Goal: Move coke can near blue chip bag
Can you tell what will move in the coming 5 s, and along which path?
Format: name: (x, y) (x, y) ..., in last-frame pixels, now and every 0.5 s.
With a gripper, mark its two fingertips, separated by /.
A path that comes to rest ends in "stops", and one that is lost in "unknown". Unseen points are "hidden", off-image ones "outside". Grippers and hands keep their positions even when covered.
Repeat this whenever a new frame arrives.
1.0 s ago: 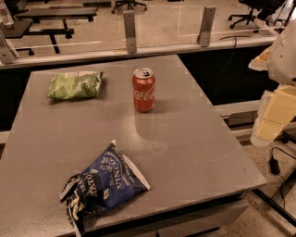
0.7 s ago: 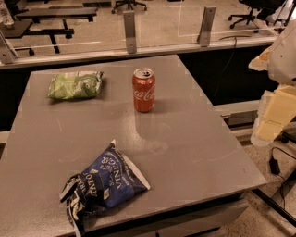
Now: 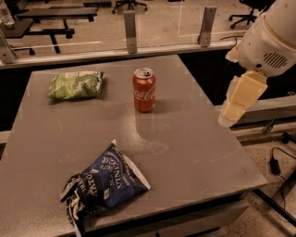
red coke can: (144, 90) (144, 90) (144, 90) (144, 90) (144, 90) (143, 91) (142, 93) (143, 92) (142, 100) (143, 116) (143, 127)
robot gripper: (224, 123)/(227, 57) (192, 113)/(204, 56) (169, 106)/(186, 56) (156, 105)/(174, 58) (142, 104)/(161, 60) (134, 101)/(149, 66) (135, 95)/(141, 77) (136, 95)/(142, 77) (137, 105)/(140, 80) (139, 123)/(138, 94) (140, 134)/(137, 104)

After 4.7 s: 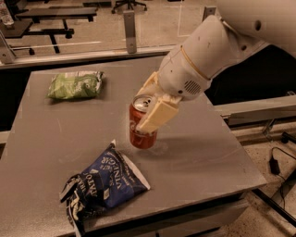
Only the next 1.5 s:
red coke can: (143, 122) (143, 129) (143, 137) (142, 142)
robot gripper: (140, 129)/(138, 99) (140, 137)/(137, 106) (140, 144)/(137, 113) (140, 150)/(136, 118)

